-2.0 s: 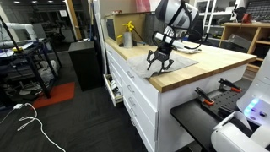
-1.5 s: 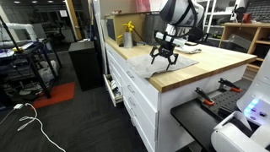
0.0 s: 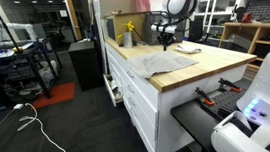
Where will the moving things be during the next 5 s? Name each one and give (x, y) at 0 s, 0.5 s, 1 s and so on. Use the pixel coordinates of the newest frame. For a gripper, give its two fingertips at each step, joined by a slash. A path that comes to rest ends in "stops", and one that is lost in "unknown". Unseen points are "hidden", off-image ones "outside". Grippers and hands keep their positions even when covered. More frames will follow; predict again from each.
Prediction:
gripper: (165, 50)/(165, 50) (165, 55)/(165, 55) (165, 58)/(165, 58) (165, 57)/(165, 57) (168, 57)/(168, 57) (169, 56)/(169, 56) (164, 58)/(162, 57) (157, 63)/(149, 60) (165, 60)/(155, 57) (165, 58)/(160, 57) (161, 59)/(161, 59)

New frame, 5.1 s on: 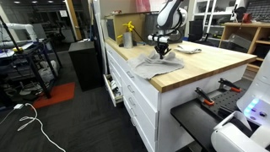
grey towel: (155, 65) (158, 64) (160, 64) (162, 63) stops
gripper: (162, 59)/(161, 59) (168, 56)/(168, 56) (172, 55)/(171, 55) (174, 54)/(173, 54) (179, 58)/(174, 57) (182, 58)/(174, 56) (182, 58)/(174, 56) (185, 50)/(176, 49) (190, 36)/(179, 35) (192, 25)/(178, 26) (193, 17)/(179, 19)

